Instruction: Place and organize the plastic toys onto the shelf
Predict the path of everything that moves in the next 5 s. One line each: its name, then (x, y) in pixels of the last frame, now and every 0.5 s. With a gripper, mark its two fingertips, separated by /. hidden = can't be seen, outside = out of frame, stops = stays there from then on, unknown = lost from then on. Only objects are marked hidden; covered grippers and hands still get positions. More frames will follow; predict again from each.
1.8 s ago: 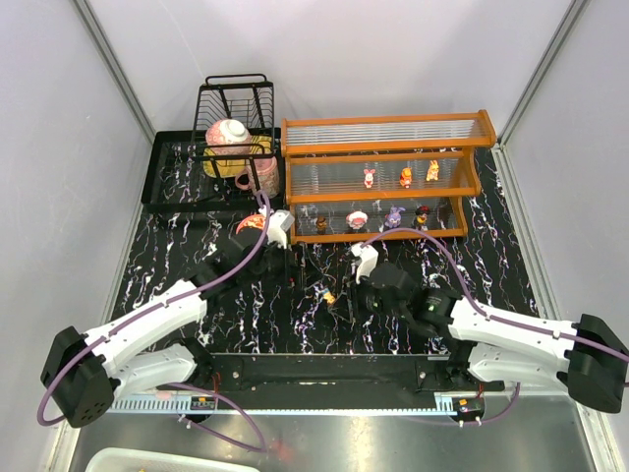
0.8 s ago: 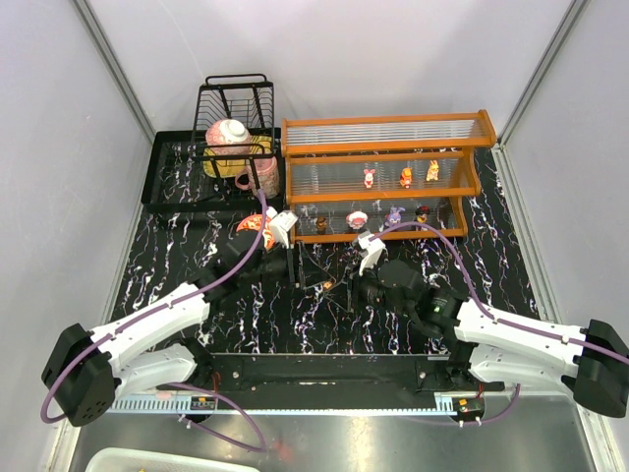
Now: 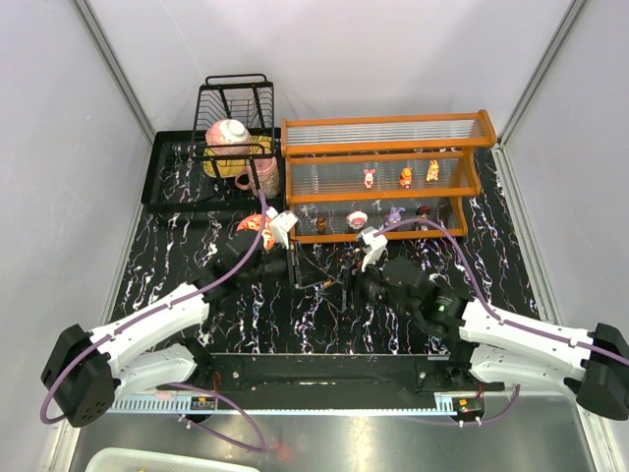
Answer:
boy figurine with yellow shirt: (327, 284) (321, 277) (319, 270) (317, 266) (316, 265) (315, 263) (315, 260) (316, 263) (318, 265) (318, 265) (336, 387)
robot's left gripper: (325, 276)/(327, 276) (317, 267)/(320, 268) (311, 258)/(313, 260) (312, 257)/(314, 258) (311, 255)/(313, 256) (311, 255)/(313, 255) (309, 251)/(311, 252) (311, 254)/(313, 255) (314, 256)/(315, 257) (315, 255)/(317, 256) (312, 256)/(321, 259)
robot's right gripper: (319, 292)/(335, 282) (334, 264)/(346, 264) (326, 261)/(336, 274) (325, 260)/(331, 268) (316, 264)/(321, 270) (316, 263)/(320, 268) (317, 267)/(317, 267) (323, 264)/(326, 266) (320, 262)/(325, 266) (321, 261)/(322, 262) (323, 261)/(323, 261)

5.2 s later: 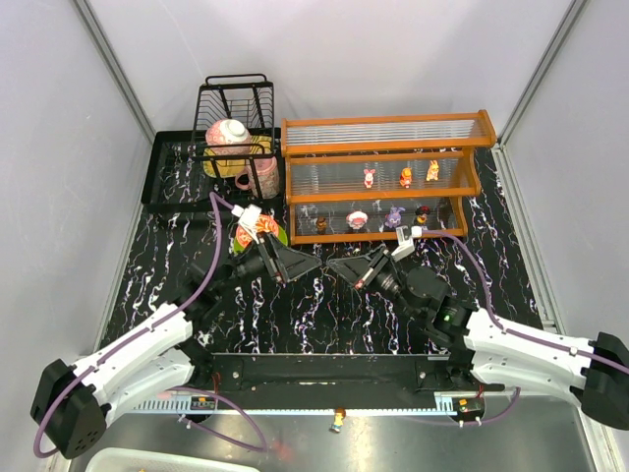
boy figurine with yellow shirt: (338, 421) (333, 421) (333, 421) hidden hidden (333, 421) (334, 420) hidden (346, 295) (333, 284) (312, 272)
robot's left gripper: (310, 257)/(319, 259) (305, 268)/(305, 268) (282, 279)/(305, 280) (277, 284)/(300, 284) (282, 284)/(304, 283) (283, 286)/(305, 285) (283, 286)/(305, 285) (283, 286)/(305, 286) (282, 276)/(301, 281) (298, 274)/(306, 295) (298, 272)/(309, 296)
robot's right gripper: (330, 262)/(330, 262) (337, 260)/(353, 262) (327, 339)/(346, 333) (328, 410)/(345, 397) (324, 418)/(343, 408) (327, 411)/(343, 405) (321, 411)/(337, 403) (330, 413)/(331, 412) (341, 339)/(342, 339) (337, 267)/(338, 267) (314, 259)/(316, 259)

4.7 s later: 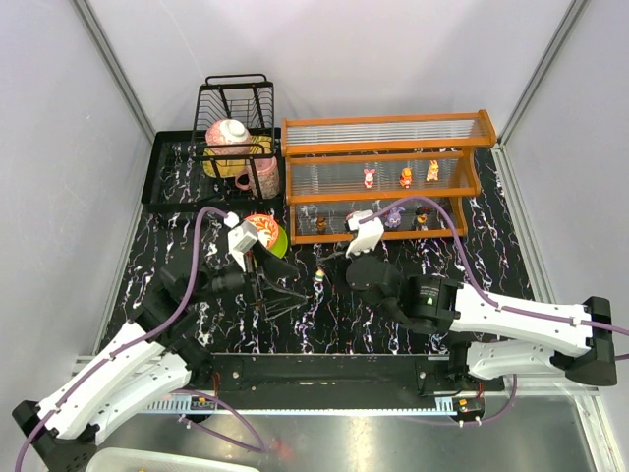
boy figurine with yellow shirt: (320, 273) (305, 270) (298, 271) (301, 272) (310, 279) (313, 287) (310, 290) (310, 292) (311, 294) (304, 278) (281, 251)
robot's left gripper: (298, 272)/(307, 297) (293, 269)/(308, 291) (295, 267)/(307, 285) (302, 275)/(308, 291) (312, 283)/(310, 300) (312, 287)/(307, 303) (312, 291)/(306, 306) (312, 295)/(309, 301) (312, 297)/(311, 301) (306, 276)/(307, 280) (277, 257)/(281, 260)
robot's right gripper: (325, 261)/(326, 261) (307, 258)/(309, 258) (301, 260)/(302, 259) (306, 260)/(307, 260) (314, 263)/(314, 262) (317, 277)/(318, 276) (312, 280)/(312, 279) (312, 281)/(312, 280) (307, 291)/(320, 260) (309, 255)/(335, 239) (290, 243)/(316, 240)

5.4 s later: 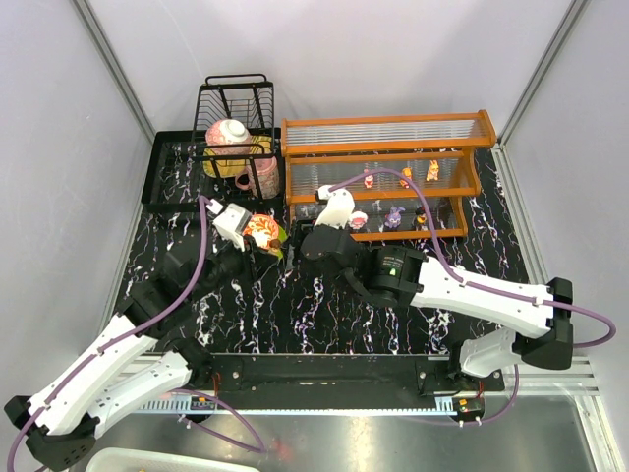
boy figurine with yellow shirt: (274, 246) hidden hidden (289, 247) hidden hidden hidden hidden hidden hidden hidden
robot's left gripper: (272, 254)/(276, 256) (269, 256)/(274, 258) (269, 256)/(274, 259) (260, 252)/(280, 263) (247, 252)/(277, 266) (247, 266)/(278, 274) stops
robot's right gripper: (283, 245)/(309, 243) (269, 247)/(291, 245) (268, 246)/(280, 245) (273, 246)/(274, 246) (319, 216)/(320, 216) (331, 193)/(332, 192) (327, 177)/(328, 177) (337, 168)/(338, 168) (334, 167)/(335, 167) (333, 174)/(334, 174) (333, 176)/(335, 175)

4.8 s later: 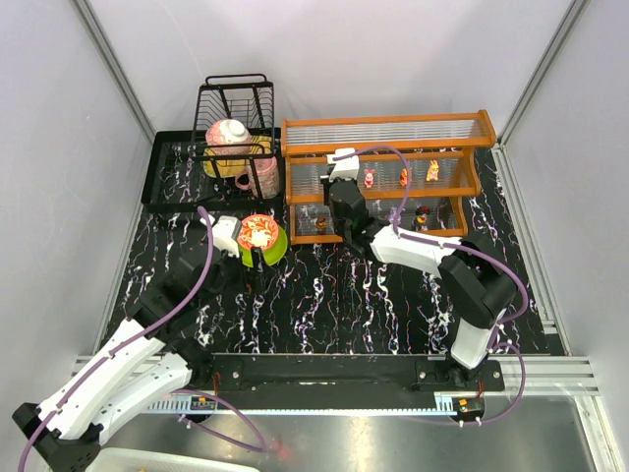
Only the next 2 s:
robot's left gripper: (243, 265)/(274, 271) (243, 264)/(274, 270) (243, 263)/(274, 270) (237, 262)/(269, 266) (219, 258)/(254, 255)
robot's right gripper: (334, 176)/(335, 175) (328, 180)/(341, 178) (322, 182)/(346, 180) (323, 184)/(359, 180) (371, 247)/(404, 249)

